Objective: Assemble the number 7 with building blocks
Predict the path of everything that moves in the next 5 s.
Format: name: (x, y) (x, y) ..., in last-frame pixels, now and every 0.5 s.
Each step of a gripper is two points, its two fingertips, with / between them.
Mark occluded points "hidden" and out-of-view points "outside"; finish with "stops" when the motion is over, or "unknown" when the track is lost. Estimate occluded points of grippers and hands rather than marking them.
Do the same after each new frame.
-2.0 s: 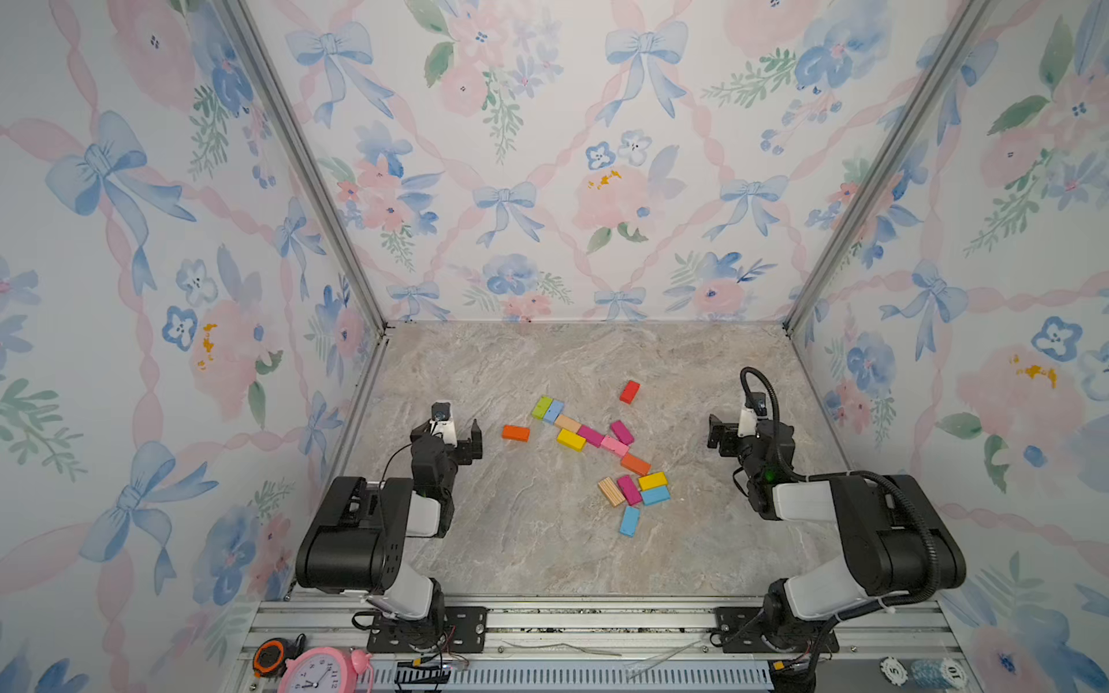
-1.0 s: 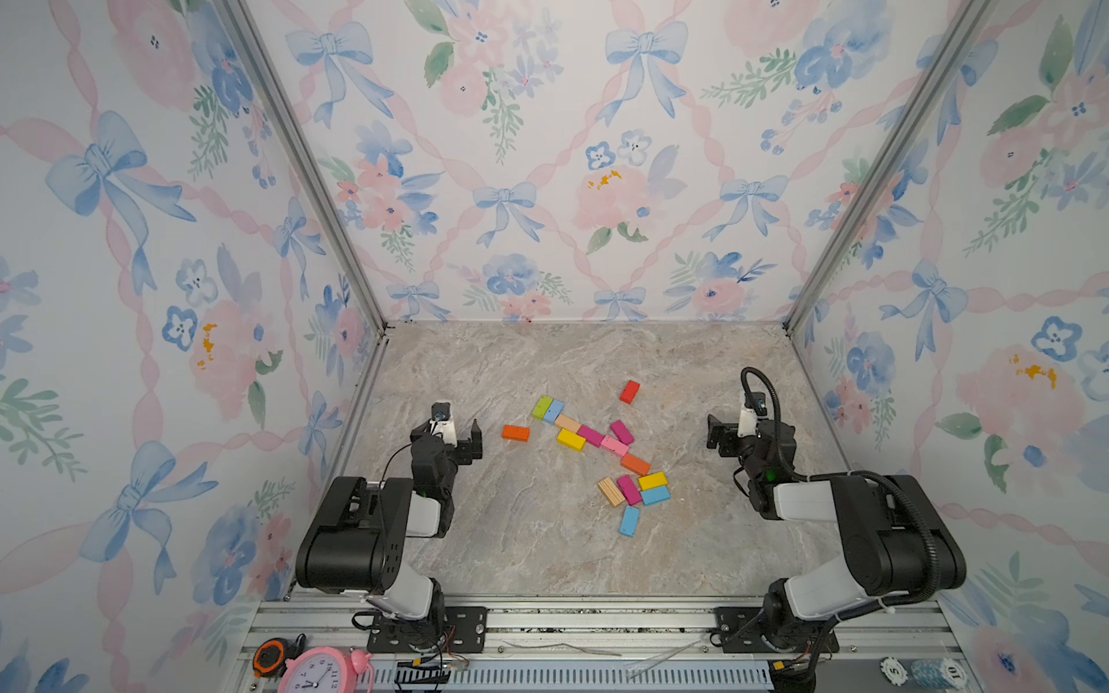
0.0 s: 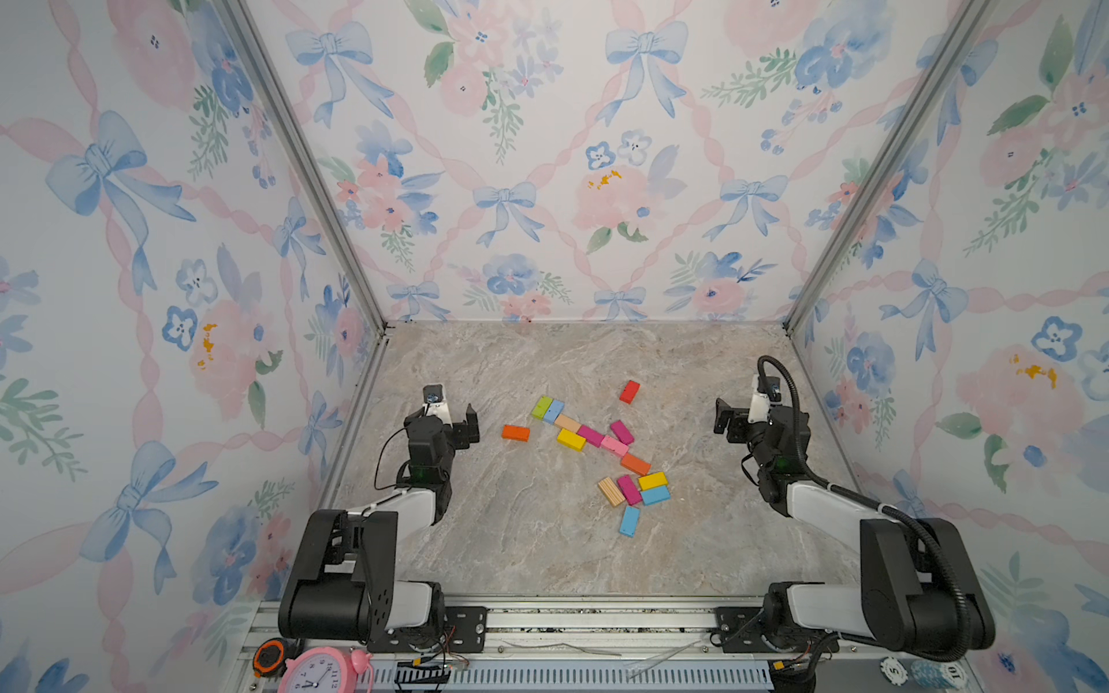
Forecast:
robot's left gripper: (426, 410)/(470, 407) (426, 402)/(468, 387) (456, 416)/(500, 411) (477, 420)/(520, 424) (472, 428)/(513, 432) (467, 431)/(509, 434) (491, 427)/(530, 434) (498, 431)/(533, 438) (506, 430)/(530, 434) (502, 434)/(527, 437) (486, 434)/(512, 436)
robot's right gripper: (718, 401)/(762, 402) (716, 375)/(754, 384) (657, 413)/(692, 412) (663, 423)/(696, 429) (662, 424)/(691, 440) (655, 426)/(683, 440) stops

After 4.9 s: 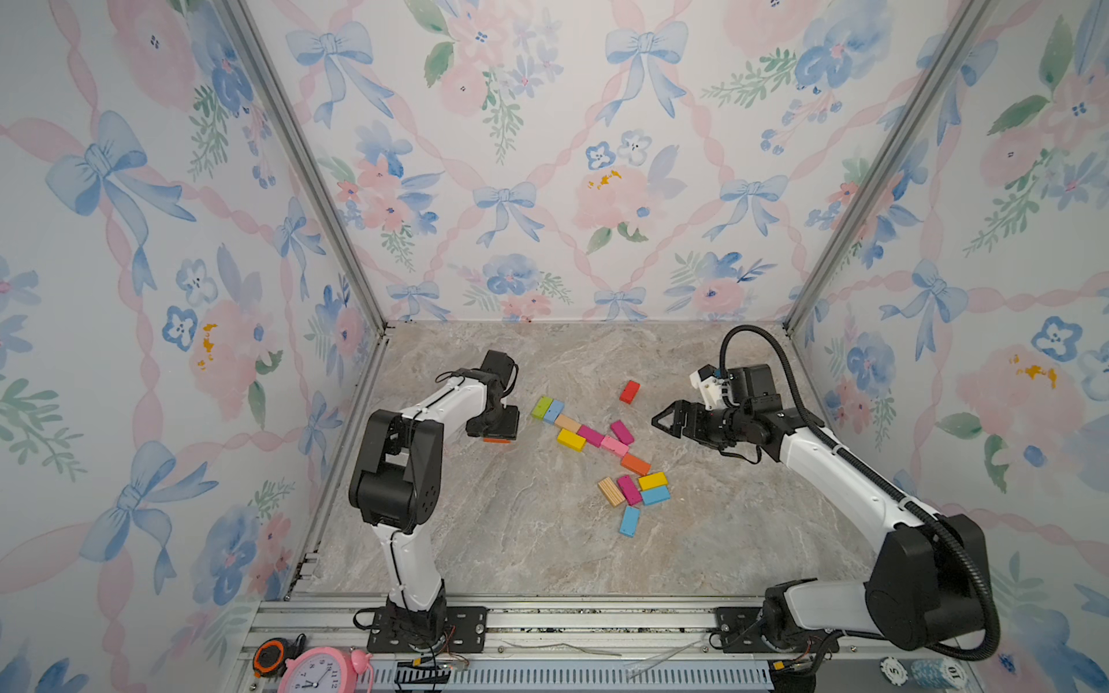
lime green block: (541, 407) (541, 407) (541, 407) hidden hidden hidden hidden (537, 418) hidden (530, 449) (528, 448)
robot's left gripper: (486, 433)/(512, 435) (489, 441)/(515, 443) (486, 442)/(520, 445) (488, 435)/(526, 436) (518, 417)/(554, 421) (512, 420)/(546, 424) (528, 406)/(551, 409) (534, 418)/(546, 421) (536, 435)/(542, 447) (535, 443)/(535, 456) (530, 441)/(530, 454)

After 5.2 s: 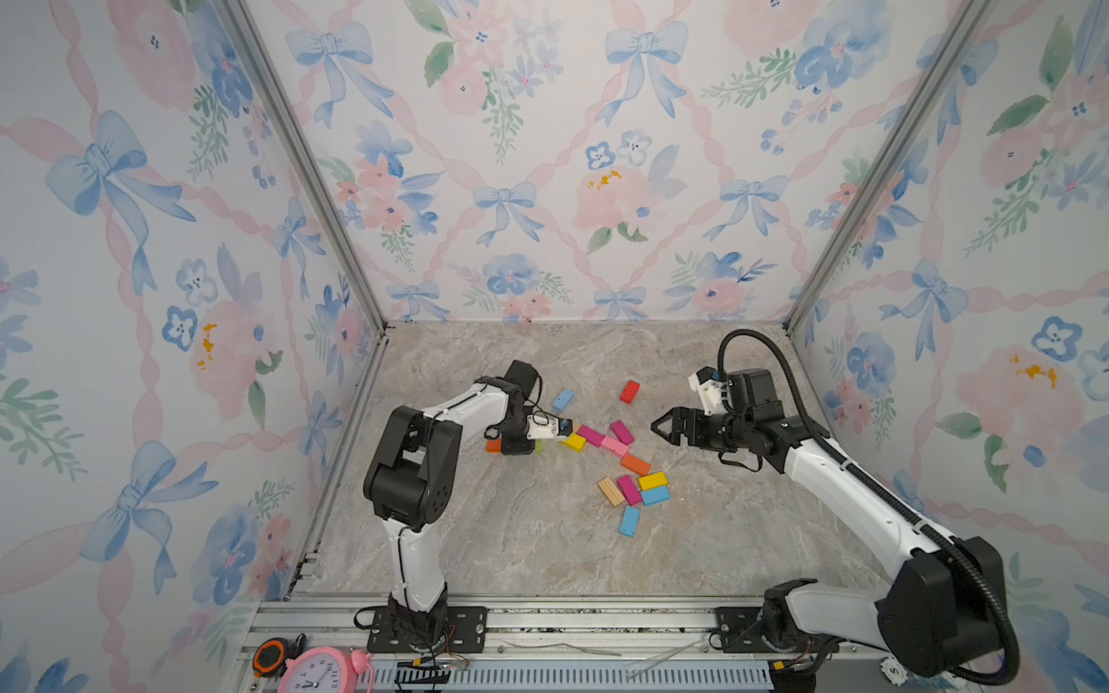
robot's left gripper: (528, 440)/(528, 453) (528, 440)/(528, 453) (525, 438)/(525, 451) (525, 438)/(525, 451) (525, 433)/(525, 452) (524, 438)/(523, 465) (510, 360)/(544, 386) (495, 398)/(530, 387) (547, 392)/(582, 391) (549, 392)/(581, 399) (556, 398)/(573, 403)
robot's right gripper: (652, 427)/(683, 433) (651, 428)/(683, 433) (651, 428)/(683, 433) (652, 428)/(683, 433) (653, 427)/(685, 433) (654, 427)/(687, 432) (653, 426)/(685, 430) (611, 427)/(644, 426) (638, 415)/(672, 418) (663, 415)/(696, 422) (662, 418)/(695, 424)

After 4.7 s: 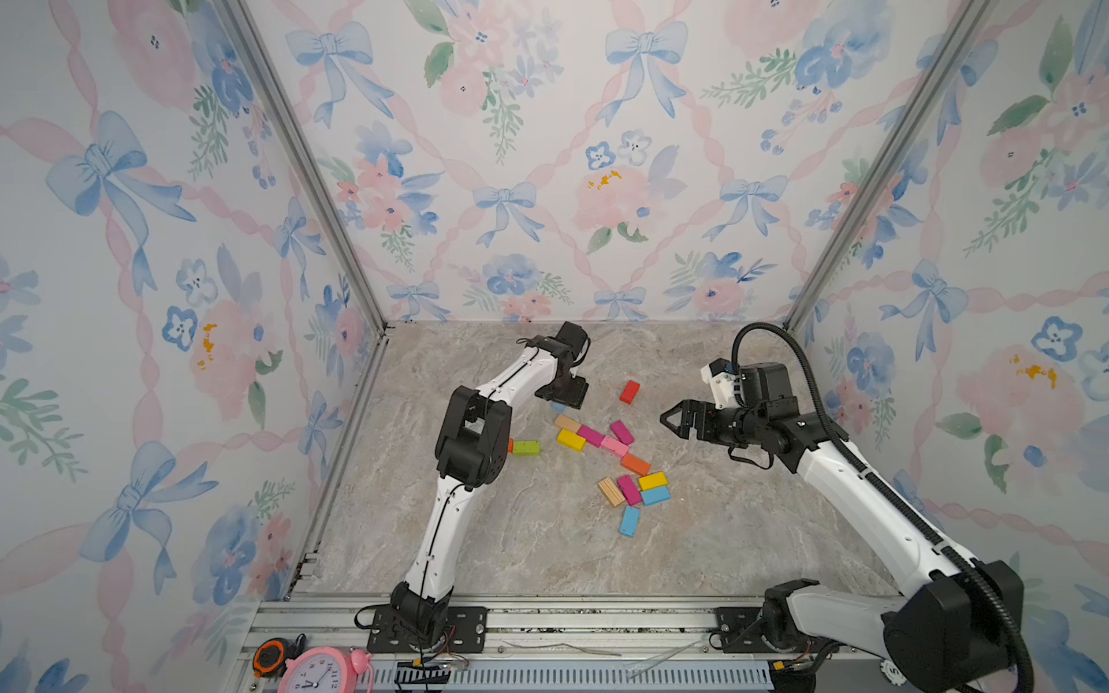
light blue block: (563, 400) (563, 400) hidden hidden hidden hidden hidden hidden hidden (546, 495) (546, 495)
robot's left gripper: (553, 396)/(579, 403) (559, 401)/(568, 404) (551, 393)/(562, 395) (517, 414)/(530, 416) (512, 493)/(525, 492) (529, 500)/(542, 499) (536, 502)/(549, 501) (536, 499)/(558, 497) (531, 499)/(562, 497) (522, 494)/(561, 492) (494, 463)/(540, 457)

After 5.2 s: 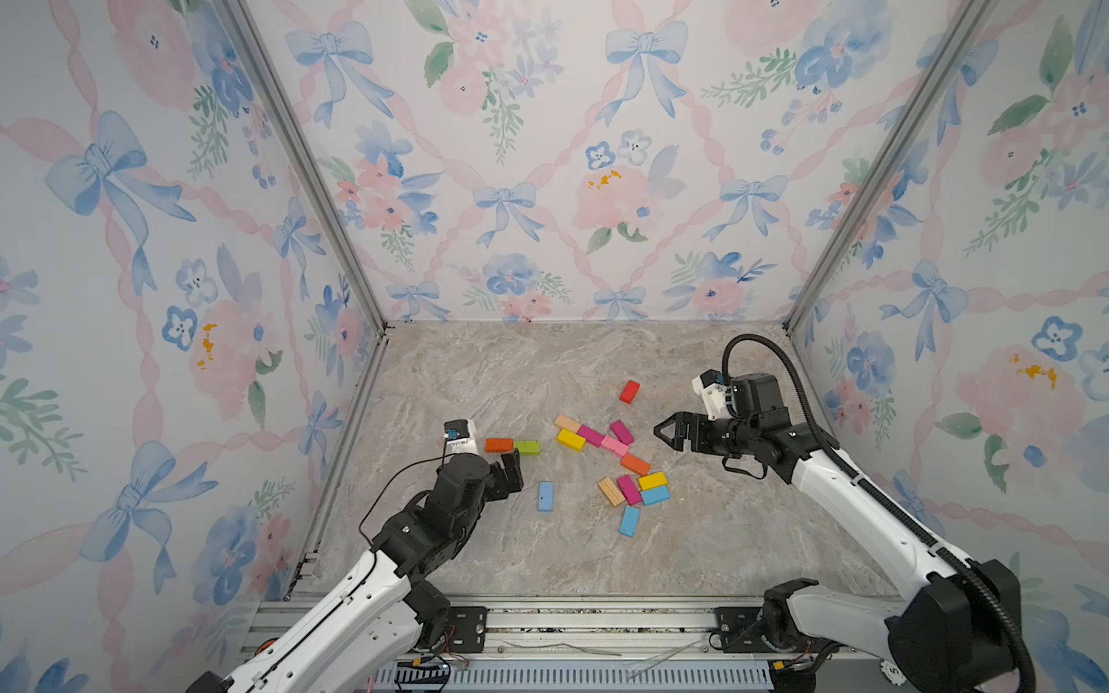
light blue block: (546, 495) (546, 495) (546, 495) hidden hidden hidden hidden hidden hidden hidden (532, 470)
robot's left gripper: (471, 460)/(517, 452) (459, 442)/(503, 436) (456, 426)/(498, 418) (445, 422)/(487, 410) (441, 429)/(483, 415) stops
robot's right gripper: (655, 431)/(687, 435) (622, 453)/(657, 450) (589, 487)/(627, 479) (533, 505)/(567, 497) (538, 500)/(562, 496) (542, 499)/(554, 497) (540, 483)/(552, 482) (530, 475)/(541, 475) (529, 472)/(540, 472) (528, 470)/(539, 470) (517, 463)/(541, 466)

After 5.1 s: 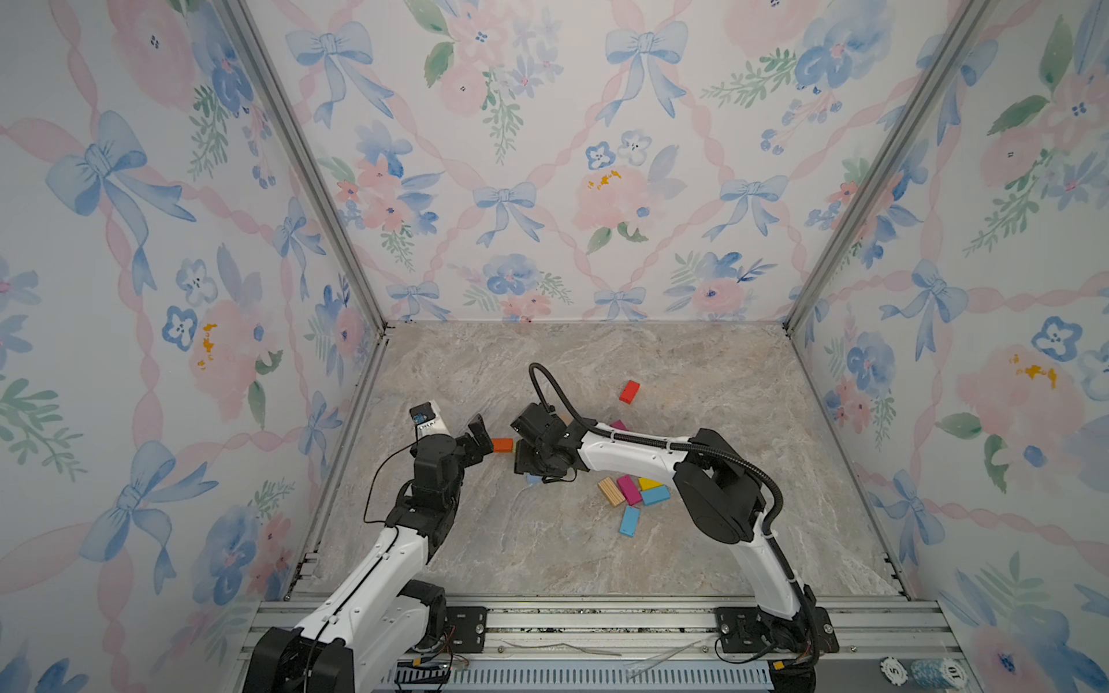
robot's left gripper: (438, 432)/(479, 417) (441, 435)/(482, 420) (472, 453)/(508, 436) (510, 489)/(546, 475) (520, 472)/(556, 459) (525, 465)/(560, 453) (526, 462)/(561, 450) (508, 476)/(544, 463) (513, 499)/(546, 481) (532, 511)/(564, 489) (536, 503)/(567, 479)
robot's right gripper: (516, 462)/(541, 465) (544, 461)/(575, 467) (633, 419)/(659, 434) (648, 418)/(669, 434) (650, 417)/(670, 433) (650, 418)/(670, 433) (650, 418)/(670, 433) (625, 434)/(647, 443) (598, 448)/(621, 457) (637, 428)/(657, 442) (643, 430)/(662, 444)

